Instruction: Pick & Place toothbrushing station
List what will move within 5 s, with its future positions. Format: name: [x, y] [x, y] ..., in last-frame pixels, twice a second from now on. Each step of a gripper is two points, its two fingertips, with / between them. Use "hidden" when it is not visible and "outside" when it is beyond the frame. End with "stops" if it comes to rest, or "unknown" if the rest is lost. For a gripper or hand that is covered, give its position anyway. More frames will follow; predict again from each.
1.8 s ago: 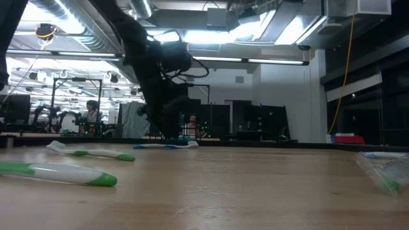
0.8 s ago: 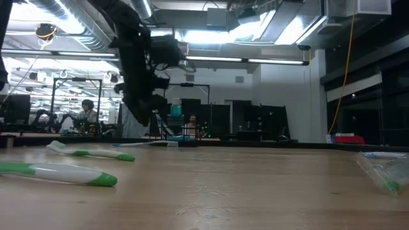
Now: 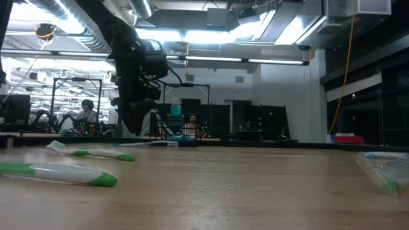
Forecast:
blue and white toothbrush: [146, 144] [146, 144] [135, 144] [114, 145] [100, 146] [100, 146] [105, 142] [125, 126] [152, 93] [157, 88] [158, 98]
robot's left gripper: [132, 133]/[138, 135] [123, 146]/[128, 148] [114, 151]/[115, 151] [111, 117]/[111, 117] [127, 132]/[132, 132] [136, 141]/[141, 142] [134, 146]/[136, 146] [155, 110]/[155, 110] [153, 61]/[153, 61] [151, 62]/[151, 62] [149, 70]/[149, 70]

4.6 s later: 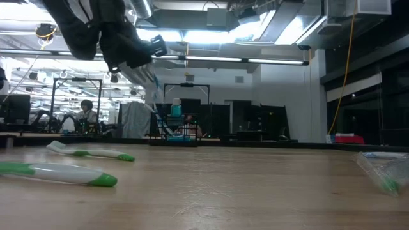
blue and white toothbrush: [157, 88] [158, 100] [157, 110] [155, 114] stops
plastic-wrapped green toothbrush: [390, 174] [390, 174] [390, 174] [390, 174] [390, 174] [389, 174] [384, 173] [380, 171] [369, 171] [291, 128] [223, 93]
robot's left gripper: [149, 60]/[149, 60] [149, 75]/[149, 75] [154, 80]/[157, 80] [161, 66]/[169, 63] [122, 72]/[127, 68] [136, 54]/[140, 47] [148, 30]/[151, 22] [150, 25]/[152, 16] [151, 21]/[154, 13] [144, 35]/[147, 27] [134, 41]/[137, 32]
robot's right gripper: outside outside outside outside outside outside outside [405, 143]/outside [391, 158]/[400, 159] [280, 86]/[280, 87] [219, 50]/[219, 50]

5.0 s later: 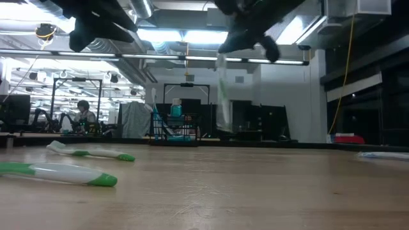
plastic-wrapped green toothbrush: [223, 93] [211, 90] [199, 87] [194, 86] [192, 85] [191, 87] [191, 97] [190, 105] [190, 109] [190, 112] [189, 112]
robot's left gripper: [134, 41]/[137, 32] [131, 33]/[135, 24] [132, 33]/[136, 24] [132, 34]/[137, 26] [132, 36]/[137, 28] [131, 35]/[136, 27] [131, 35]/[135, 27] [130, 34]/[134, 25] [128, 32]/[132, 23] [128, 32]/[132, 23] [125, 29]/[129, 19]
robot's right gripper: [219, 50]/[219, 50] [219, 52]/[219, 52] [203, 57]/[203, 57] [195, 63]/[195, 63] [193, 56]/[193, 56] [194, 55]/[194, 55] [191, 68]/[191, 68] [188, 77]/[188, 77] [189, 75]/[189, 75] [189, 83]/[189, 83] [186, 81]/[189, 83]

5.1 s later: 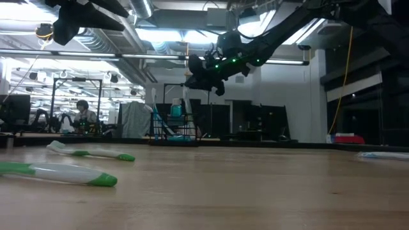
plastic-wrapped blue toothbrush: [389, 156] [389, 156] [389, 156] [389, 156] [389, 156] [389, 156] [395, 155] [307, 105] [219, 59] [184, 59] [172, 65]
robot's left gripper: [125, 29]/[128, 17] [119, 39]/[123, 28] [120, 38]/[123, 27] [119, 33]/[122, 20] [127, 24]/[130, 9] [127, 24]/[129, 9] [126, 23]/[128, 8] [125, 19]/[127, 3] [126, 19]/[128, 3] [127, 19]/[130, 4] [127, 21]/[130, 6]
robot's right gripper: [186, 81]/[190, 84] [209, 72]/[217, 77] [335, 81]/[339, 82] outside outside outside outside outside outside [173, 19]/[173, 19] [177, 20]/[177, 20]

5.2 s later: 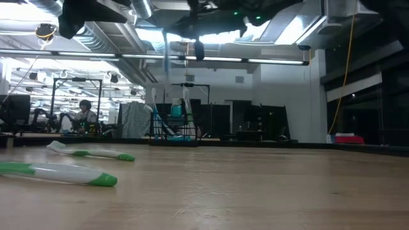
plastic-wrapped blue toothbrush: [167, 63] [165, 71] [164, 80] [162, 84] [160, 87] [160, 96] [158, 114] stops
robot's left gripper: [127, 21]/[131, 6] [125, 17]/[129, 2] [125, 17]/[129, 2] [125, 17]/[129, 2] [125, 14]/outside [126, 14]/outside [126, 11]/outside [122, 23]/[126, 9] [112, 37]/[114, 24] [115, 31]/[117, 18] [117, 24]/[118, 9]
robot's right gripper: [165, 27]/[165, 27] [158, 44]/[158, 44] [161, 49]/[161, 49] [160, 49]/[160, 49] [160, 54]/[160, 54] [161, 57]/[161, 58] [162, 58]/[165, 65] [162, 37]/[166, 46] [237, 49]/[239, 61] [380, 77]/[400, 80] outside

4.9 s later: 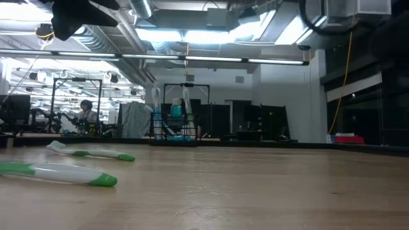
green and white toothbrush: hidden hidden hidden [221, 83] [210, 85] [192, 88] [189, 99] [191, 105] [189, 113] stops
robot's left gripper: [118, 24]/[119, 10] [119, 16]/outside [121, 13]/outside [121, 13]/outside [123, 13]/outside [124, 14]/outside [125, 14]/outside [124, 9]/outside outside [121, 4]/outside outside
robot's right gripper: outside outside outside [266, 85]/[266, 86] [202, 53]/[202, 54] [187, 62]/[187, 62] [187, 74]/[187, 74] [189, 77]/[189, 78] [186, 73]/[188, 79] [175, 60]/[177, 71] [139, 93]/[145, 102]

